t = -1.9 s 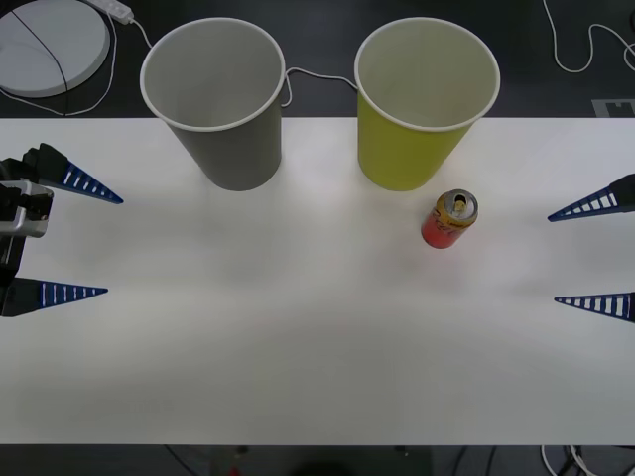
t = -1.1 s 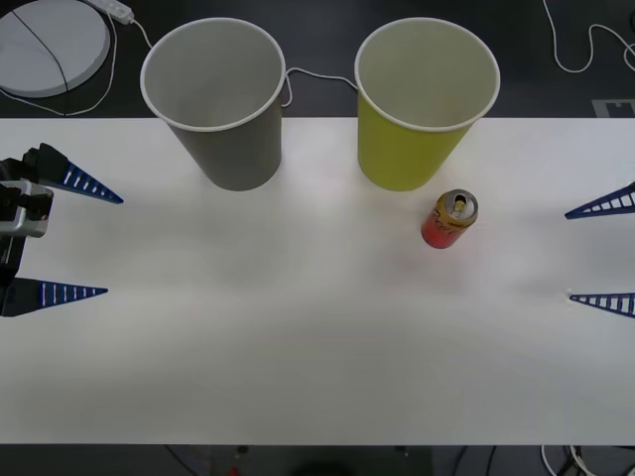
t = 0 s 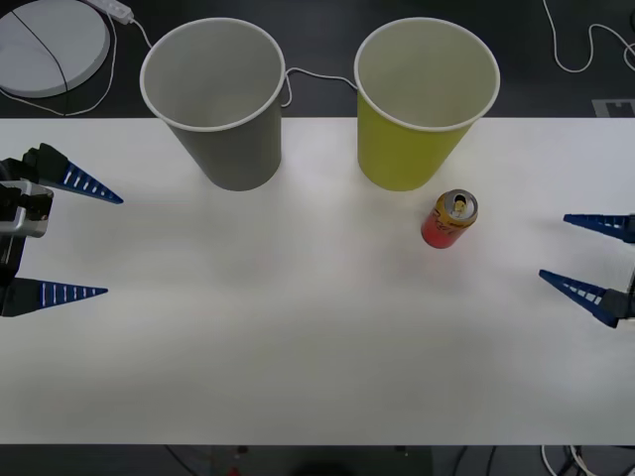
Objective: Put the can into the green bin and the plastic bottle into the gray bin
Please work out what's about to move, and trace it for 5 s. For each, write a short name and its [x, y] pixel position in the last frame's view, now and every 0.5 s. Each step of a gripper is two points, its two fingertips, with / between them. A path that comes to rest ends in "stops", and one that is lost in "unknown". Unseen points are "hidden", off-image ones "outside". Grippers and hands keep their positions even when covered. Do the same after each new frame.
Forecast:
red and gold soda can: [449, 219] [449, 219] [449, 219] [449, 219] [449, 219] [449, 219] [444, 217] [449, 217] [469, 224] [497, 228] [533, 218]
robot's right gripper: [543, 273]/[565, 221] [504, 269]/[533, 221] [473, 266]/[507, 223] [442, 256]/[478, 216] [419, 243]/[456, 205] [407, 233]/[445, 197] [418, 222]/[433, 208] [427, 220]/[436, 210] [443, 232]/[450, 220] [473, 239]/[479, 226] [510, 233]/[517, 219]

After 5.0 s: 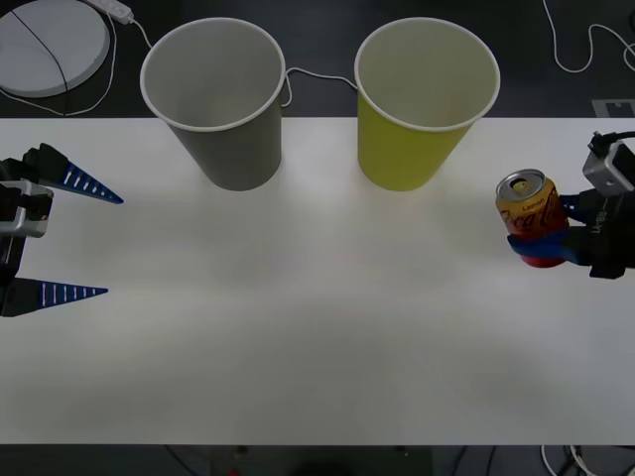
red and gold soda can: [533, 218] [575, 163] [560, 111] [519, 72] [480, 37] [450, 50] [410, 132] stops
robot's right gripper: [510, 233]/[517, 219] [550, 189]/[557, 174] [534, 131]/[542, 117] [497, 84]/[506, 73] [460, 64]/[470, 52] [445, 55]/[455, 44] [432, 71]/[469, 24] [461, 74]/[494, 23] [501, 132]/[514, 67] [537, 185]/[535, 110] [566, 235]/[559, 157]

